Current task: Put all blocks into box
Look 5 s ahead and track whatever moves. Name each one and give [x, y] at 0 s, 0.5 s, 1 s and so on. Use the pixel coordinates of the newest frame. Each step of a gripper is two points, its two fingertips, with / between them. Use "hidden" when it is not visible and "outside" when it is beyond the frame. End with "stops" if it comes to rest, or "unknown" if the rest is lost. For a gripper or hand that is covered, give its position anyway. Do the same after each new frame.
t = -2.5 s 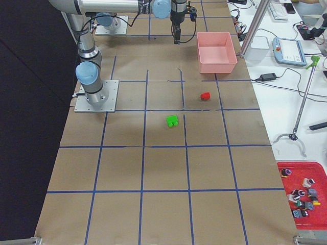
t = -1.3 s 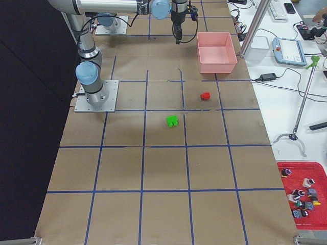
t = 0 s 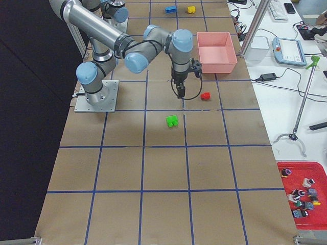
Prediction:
green block: [172, 121] [172, 121] [172, 121] [172, 121] [173, 121] [174, 121] [190, 95] [205, 68] [221, 42] [221, 40] [218, 48]
robot's left gripper: outside outside [170, 1]/[173, 5] [171, 6]/[175, 10] [171, 8]/[174, 12] [171, 10]/[173, 13] [171, 10]/[174, 13] [172, 10]/[174, 12] outside/[177, 3] outside outside
robot's right gripper: [176, 87]/[179, 100] [173, 102]/[176, 114] [173, 110]/[177, 122] [172, 115]/[176, 127] [172, 116]/[176, 128] [175, 118]/[177, 126] [194, 103]/[198, 110] [219, 68]/[224, 75] [224, 40]/[226, 47] [222, 36]/[223, 43] [222, 35]/[223, 45]

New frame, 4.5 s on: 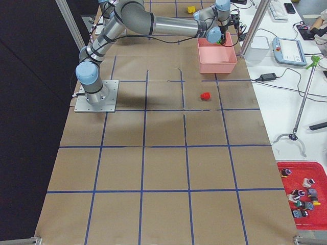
green block: [221, 40] [218, 48] [216, 54] [216, 54] [216, 54] [216, 54] [216, 54] hidden hidden [216, 54] [216, 54]
red block: [205, 96] [205, 96] [205, 96] [205, 96] [205, 96] [205, 96] [205, 96] [208, 90] [211, 70] [213, 56] [213, 54]
robot's left gripper: outside outside outside/[204, 1] [213, 19]/[212, 23] [215, 35]/[214, 40] [217, 30]/[217, 37] [215, 3]/[215, 10] outside outside outside [193, 4]/[195, 8]
robot's right gripper: [222, 36]/[223, 43] [222, 35]/[223, 45] [227, 56]/[230, 66] [214, 77]/[217, 87] [205, 88]/[207, 99] [205, 91]/[207, 101] [205, 93]/[207, 101] [209, 90]/[210, 94] [215, 70]/[216, 74] [217, 48]/[218, 52] [218, 41]/[218, 45]

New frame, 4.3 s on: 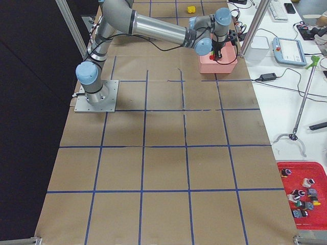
red block: [214, 57] [213, 54] [212, 52] [209, 52] [203, 58] stops
yellow block: [191, 9] [191, 9] [191, 9] [191, 9] [192, 9] hidden hidden [213, 16] [213, 27] [214, 38] [215, 45]
robot's left gripper: outside [193, 1]/[196, 5] [191, 7]/[194, 11] [190, 9]/[193, 13] [191, 9]/[193, 12] outside/[196, 1] outside [210, 8]/[213, 10] [213, 33]/[216, 36] [213, 36]/[217, 41] [212, 14]/[216, 20]
robot's right gripper: [216, 54]/[217, 58] [218, 42]/[218, 46] [217, 39]/[218, 47] [218, 37]/[219, 48] [216, 36]/[217, 46] [205, 26]/[207, 36] [179, 27]/[180, 37] stops

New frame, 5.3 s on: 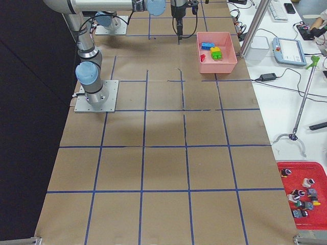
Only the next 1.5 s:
robot's left gripper: outside/[205, 3] outside outside outside

